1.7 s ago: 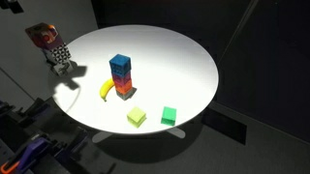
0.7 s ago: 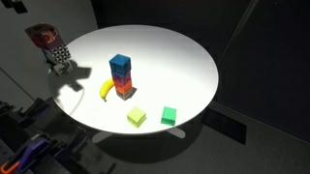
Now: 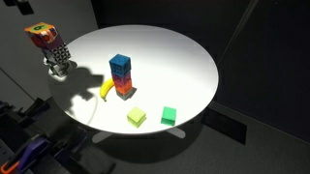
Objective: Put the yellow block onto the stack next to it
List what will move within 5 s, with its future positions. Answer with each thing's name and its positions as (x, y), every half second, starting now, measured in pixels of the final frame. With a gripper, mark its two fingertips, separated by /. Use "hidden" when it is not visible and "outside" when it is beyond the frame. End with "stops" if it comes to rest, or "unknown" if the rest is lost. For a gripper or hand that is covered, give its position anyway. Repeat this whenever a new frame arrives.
gripper: (27, 15)/(13, 7) (31, 24)/(12, 12) (52, 37)/(30, 23) (68, 54)/(49, 38) (84, 73)/(66, 56) (98, 83)/(79, 67) (98, 83)/(80, 66) (102, 92)/(83, 75) (120, 99)/(101, 82) (132, 104)/(115, 88) (140, 109)/(123, 94)

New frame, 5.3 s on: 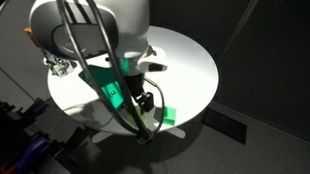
yellow block: (137, 117) (137, 117) (137, 117) (137, 117) (137, 117) (137, 117) (138, 118) (143, 120) (143, 120) (143, 109) (140, 97)
gripper: (142, 112)/(125, 98) (144, 117)/(127, 103) (147, 118)/(130, 104) (144, 118)/(127, 105) (142, 120)/(126, 108) (144, 120)/(128, 108) (144, 121)/(132, 112) (147, 124)/(139, 117) (149, 120)/(140, 113) (148, 110)/(138, 103) (145, 98)/(135, 91)

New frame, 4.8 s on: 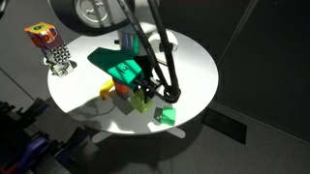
yellow block: (141, 101) (137, 90) (133, 77) (127, 64) (121, 56) (118, 53) stops
gripper: (146, 102)/(137, 95) (142, 91)/(132, 85) (138, 78)/(127, 73) (134, 64)/(122, 59) (126, 56)/(115, 51) (122, 53)/(111, 49) (124, 50)/(113, 47) (125, 50)/(114, 47) (124, 52)/(114, 48) (128, 52)/(109, 46) (129, 54)/(109, 47)

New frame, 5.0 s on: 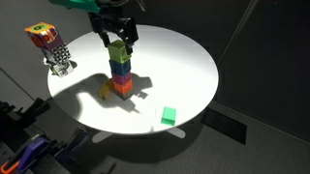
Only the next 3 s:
gripper: (129, 54)/(109, 47) (128, 55)/(108, 47) (123, 54)/(102, 45) (121, 50)/(99, 41) (107, 54)/(85, 44) (91, 55)/(70, 44) (84, 55)/(63, 43)

